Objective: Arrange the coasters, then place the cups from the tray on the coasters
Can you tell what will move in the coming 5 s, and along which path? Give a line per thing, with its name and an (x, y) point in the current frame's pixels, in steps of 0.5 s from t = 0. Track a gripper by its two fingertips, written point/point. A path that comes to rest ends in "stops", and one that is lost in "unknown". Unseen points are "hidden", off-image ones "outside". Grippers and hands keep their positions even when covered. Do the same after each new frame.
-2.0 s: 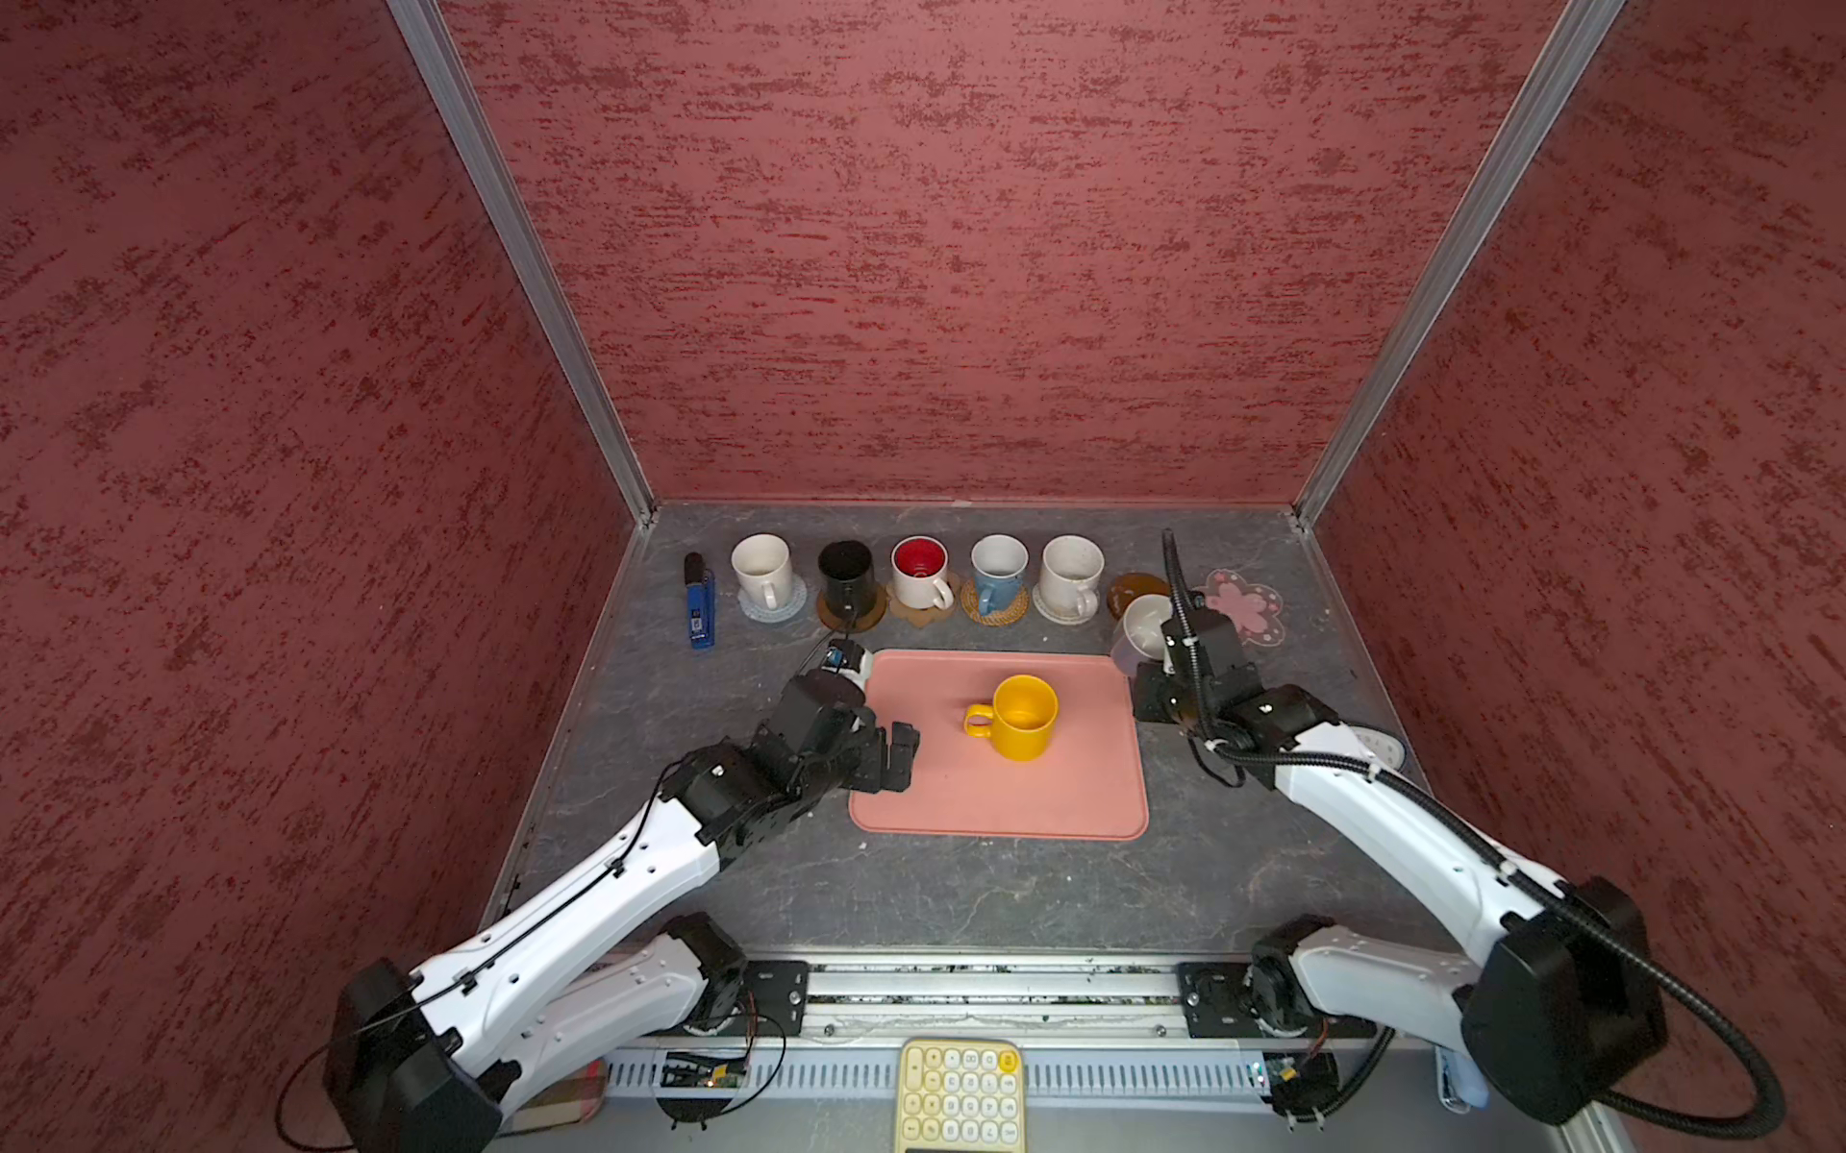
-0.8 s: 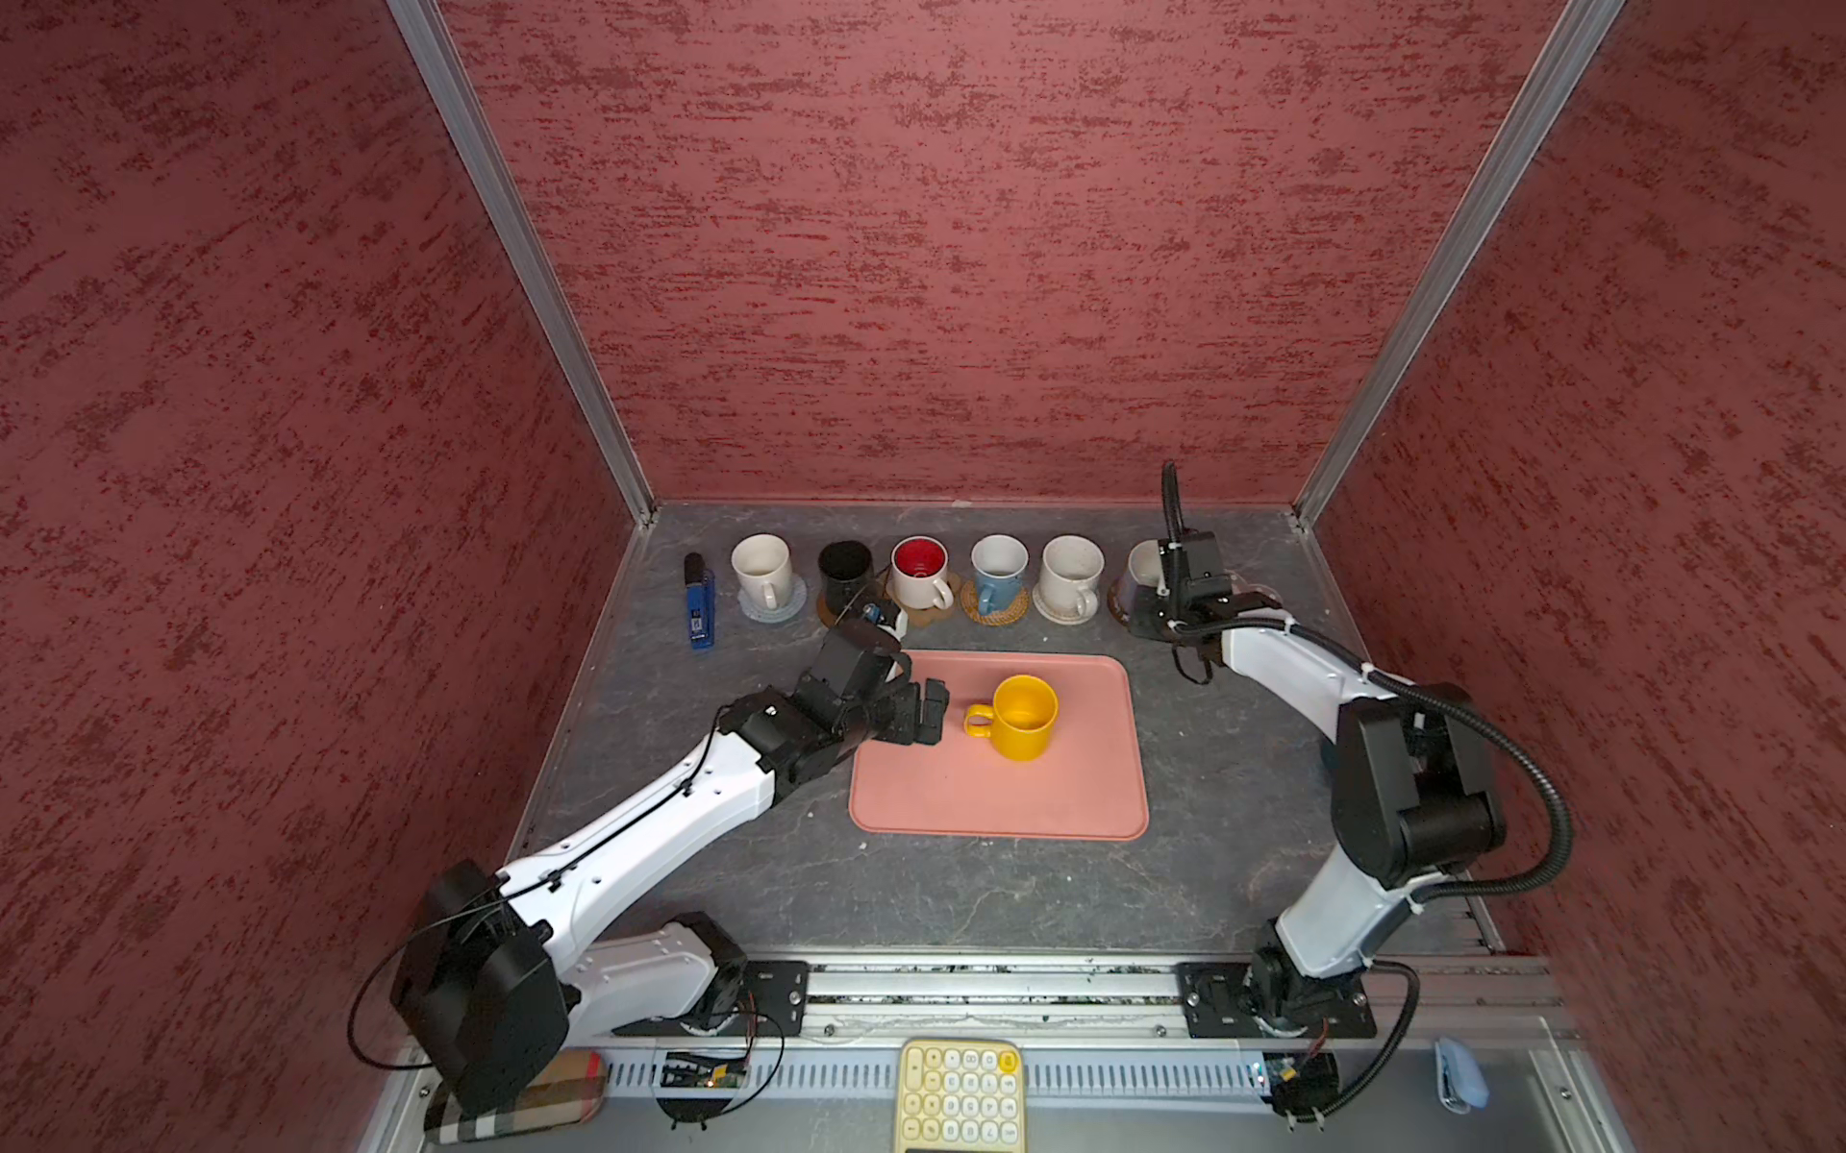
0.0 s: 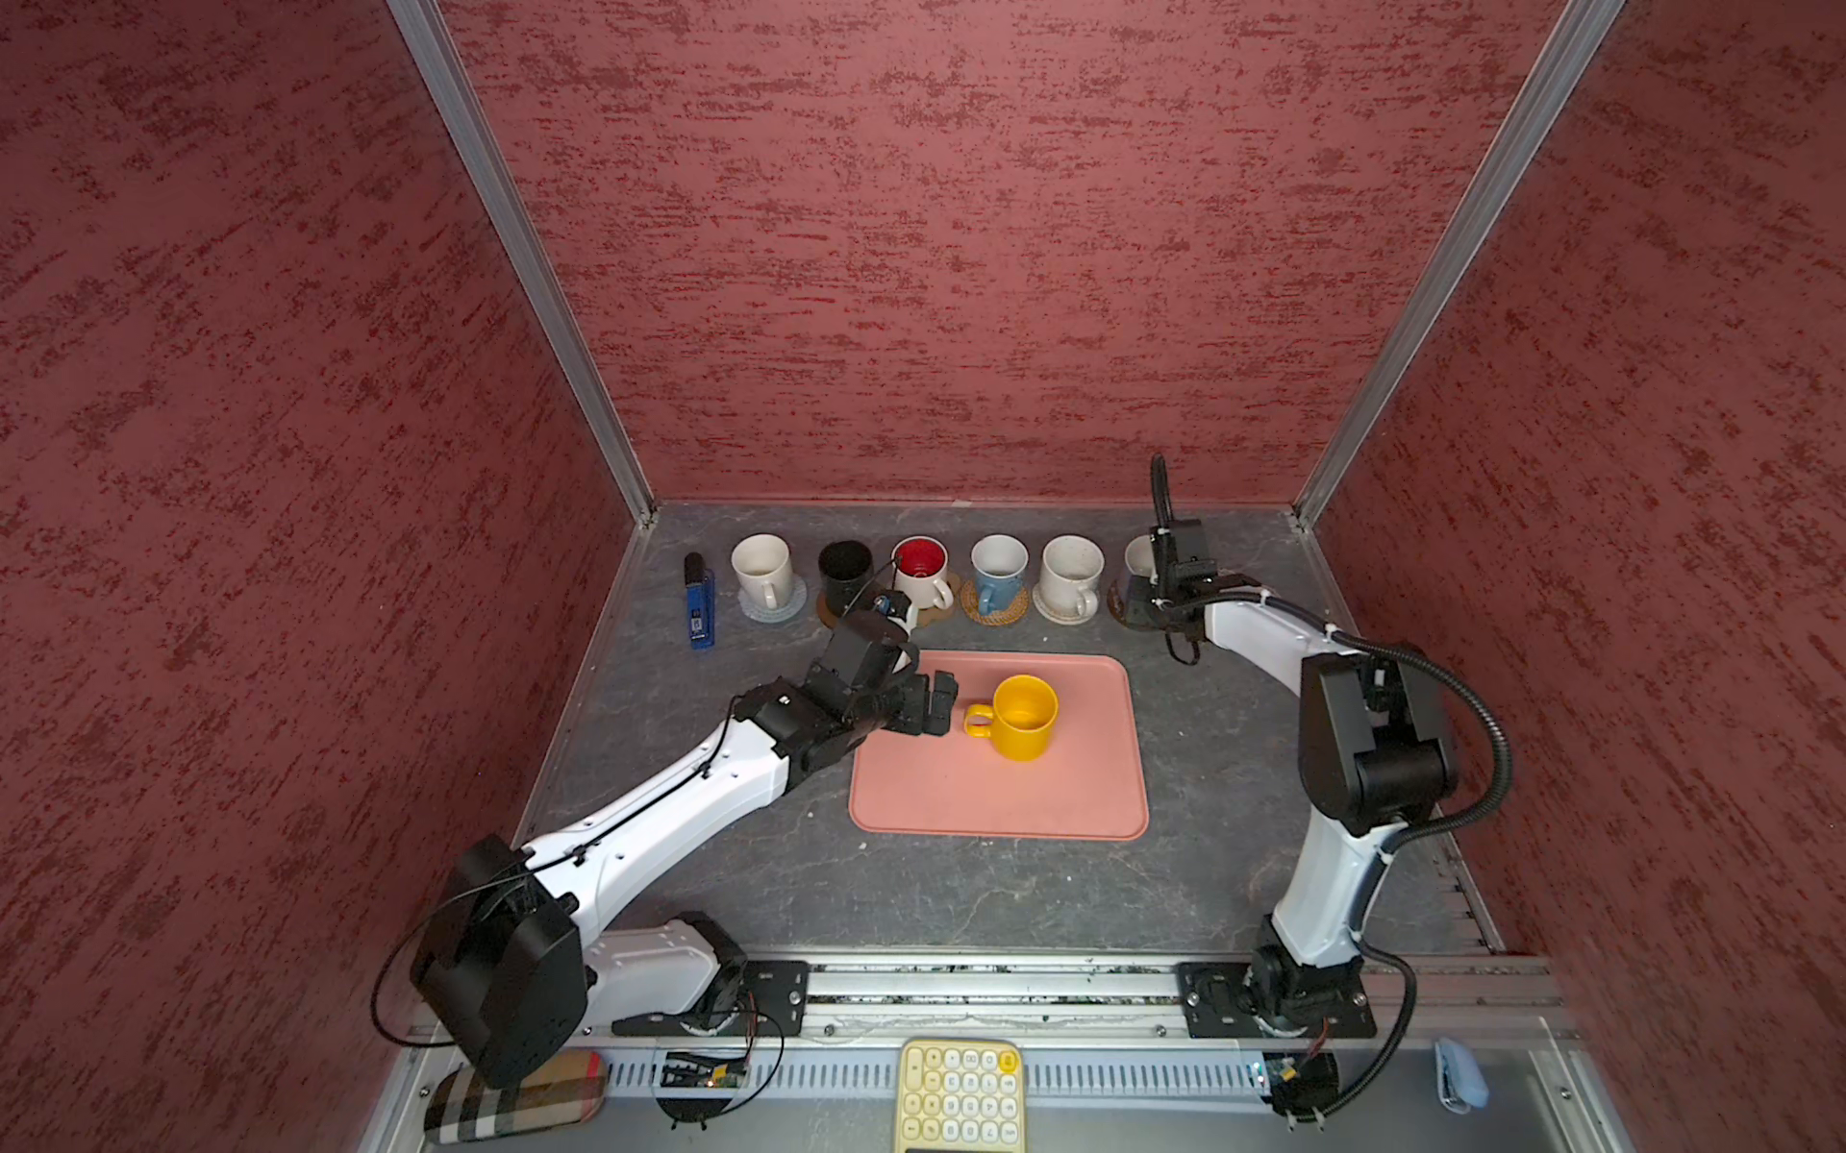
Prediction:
robot's left gripper: (885, 677)/(955, 689) (886, 677)/(955, 689) (894, 692)/(946, 701) (921, 715)/(937, 718) (937, 711)/(947, 712) (973, 730)/(983, 731) (1018, 763)/(1028, 766) (1026, 765)/(1038, 767) (993, 741)/(1013, 744) (902, 742)/(934, 744) (838, 757)/(902, 754)
robot's right gripper: (1147, 603)/(1156, 605) (1149, 608)/(1158, 609) (1140, 601)/(1168, 606) (1151, 593)/(1184, 600) (1139, 604)/(1175, 611) (1129, 635)/(1167, 640) (1136, 645)/(1175, 651) (1132, 668)/(1174, 674) (1112, 704)/(1152, 708) (1053, 750)/(1091, 749) (1035, 756)/(1072, 755)

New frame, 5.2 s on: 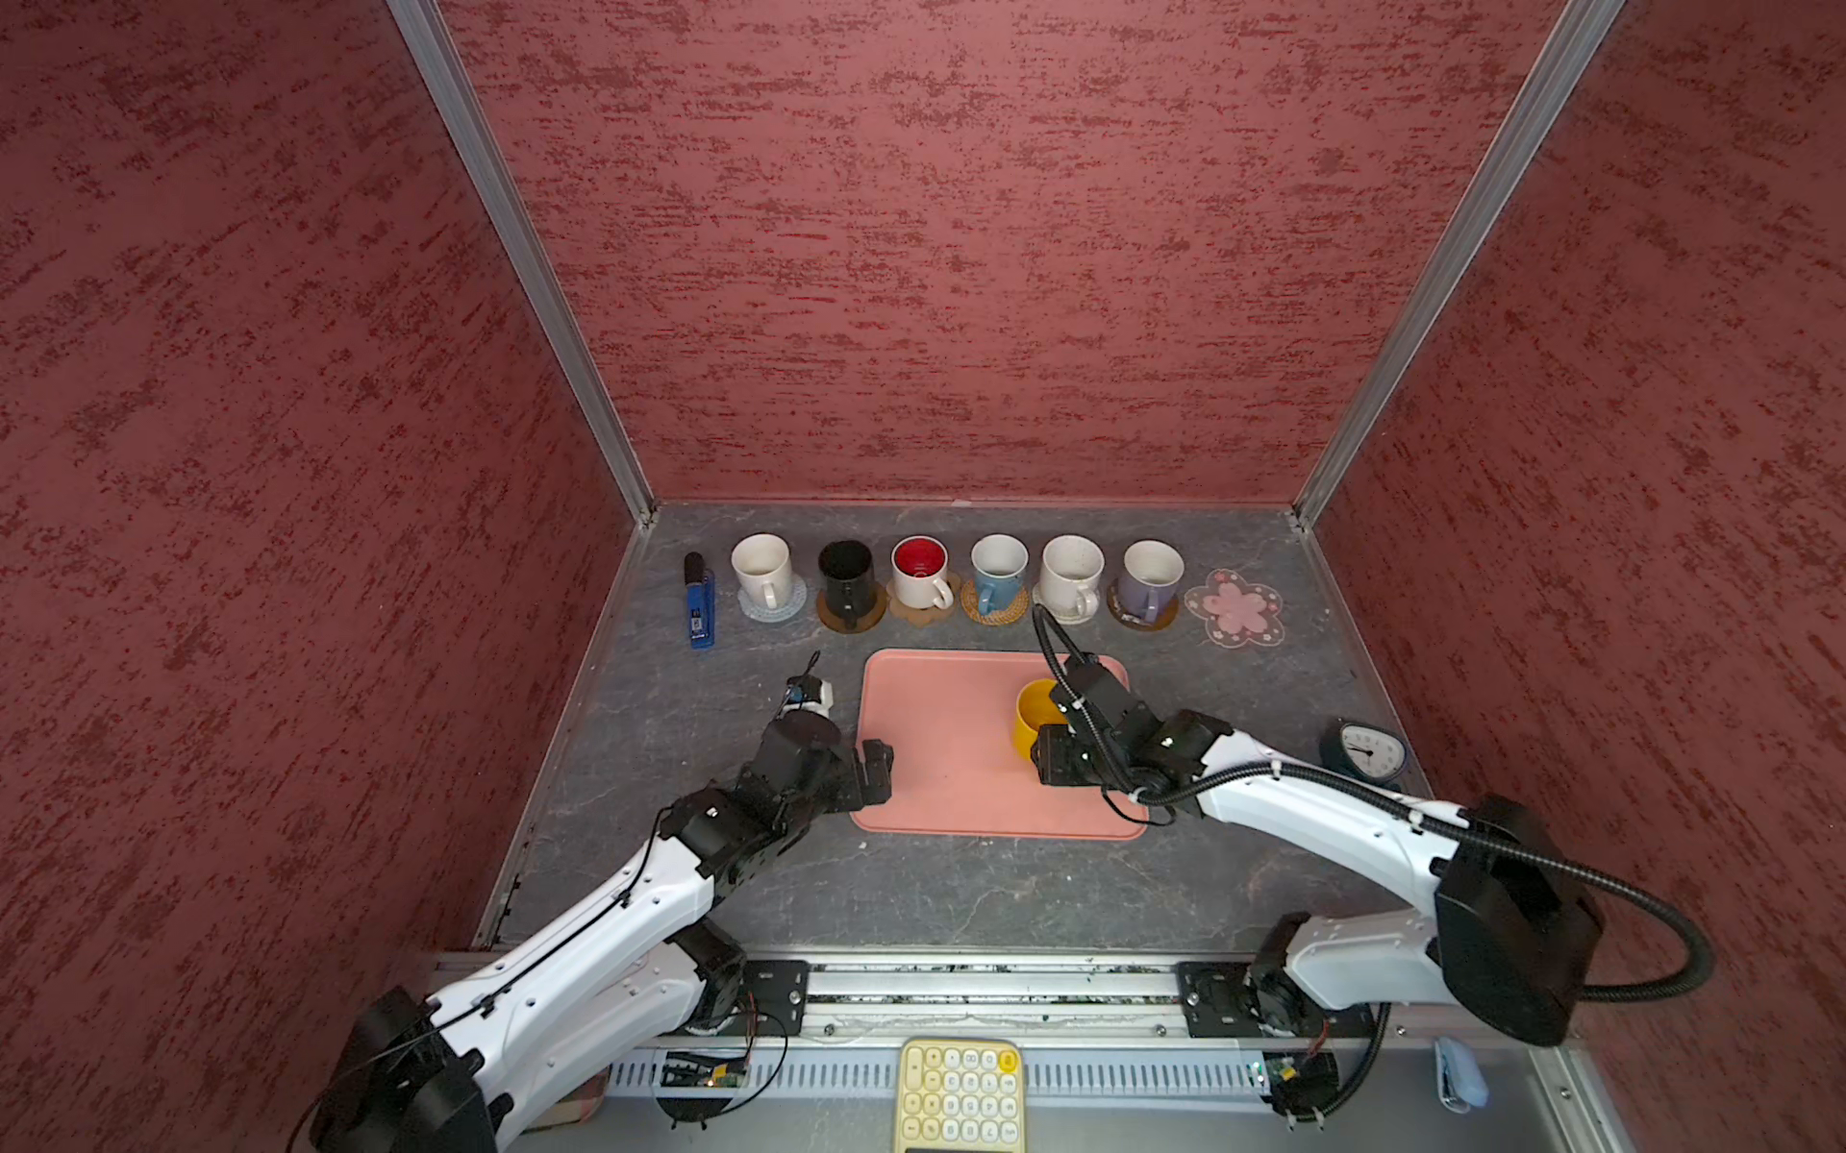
yellow mug: (1047, 724) (1042, 719) (1042, 702) (1044, 681) (1082, 630) (1168, 578) (1237, 564) (1250, 572) stops
robot's left gripper: (823, 762)/(891, 754) (816, 770)/(882, 759) (817, 768)/(883, 757) (812, 757)/(878, 745) (815, 730)/(884, 720) (850, 673)/(919, 666) (904, 635)/(969, 629) (947, 590)/(1011, 590) (959, 581)/(1023, 583) stops
robot's right gripper: (1033, 754)/(1068, 754) (1038, 746)/(1058, 746) (1047, 740)/(1058, 739) (1053, 722)/(1064, 720) (1093, 665)/(1105, 664) (1174, 608)/(1186, 609) (1241, 594)/(1252, 598) stops

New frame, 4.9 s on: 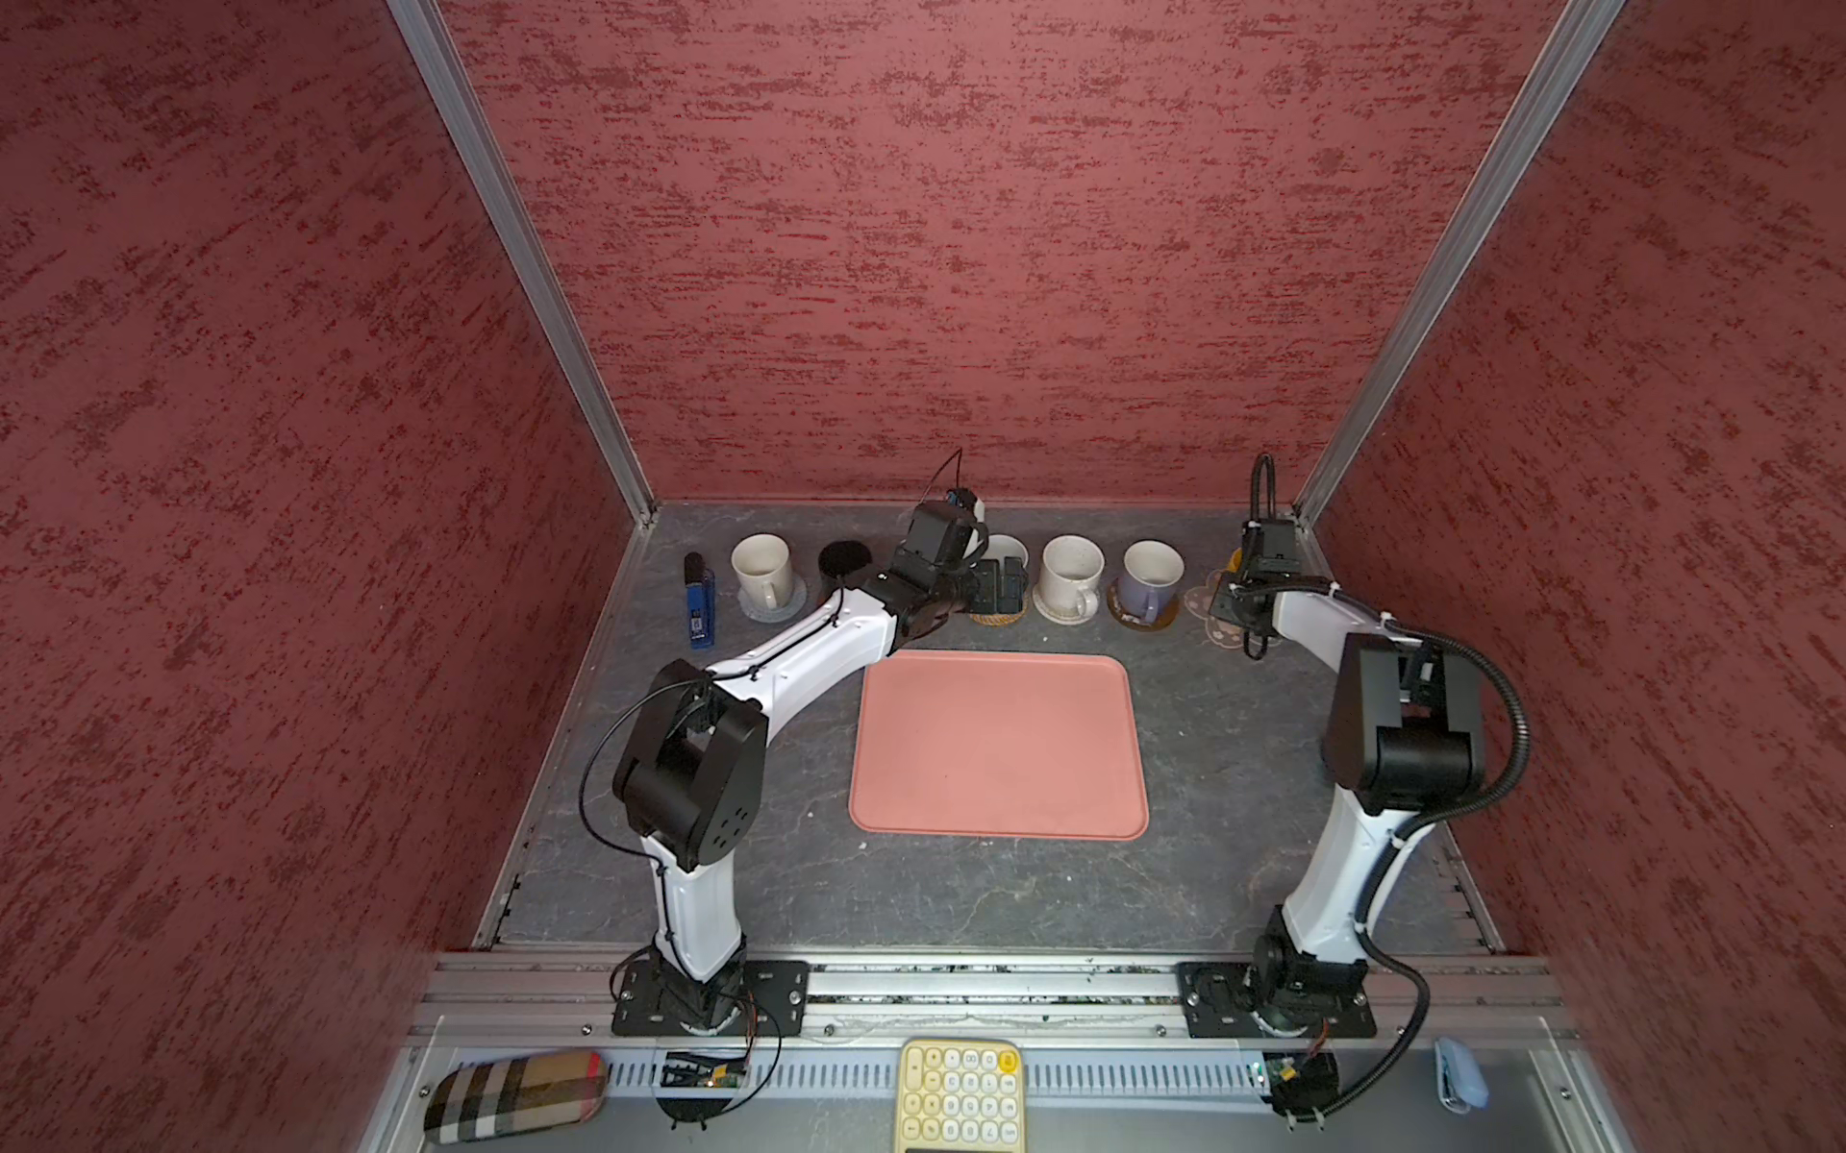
robot's left gripper: (963, 577)/(1027, 579) (957, 580)/(1021, 582) (905, 558)/(978, 558) (760, 623)/(838, 602) (701, 706)/(774, 678) (697, 681)/(765, 661) (696, 645)/(764, 627) (716, 665)/(786, 657) (713, 635)/(781, 629) stops
robot's right gripper: (1241, 605)/(1257, 611) (1234, 595)/(1270, 608) (1269, 561)/(1315, 580) (1200, 608)/(1256, 628) (1164, 649)/(1227, 664) (1191, 622)/(1260, 635) (1207, 661)/(1277, 676) (1207, 665)/(1281, 678) (1222, 627)/(1294, 645) stops

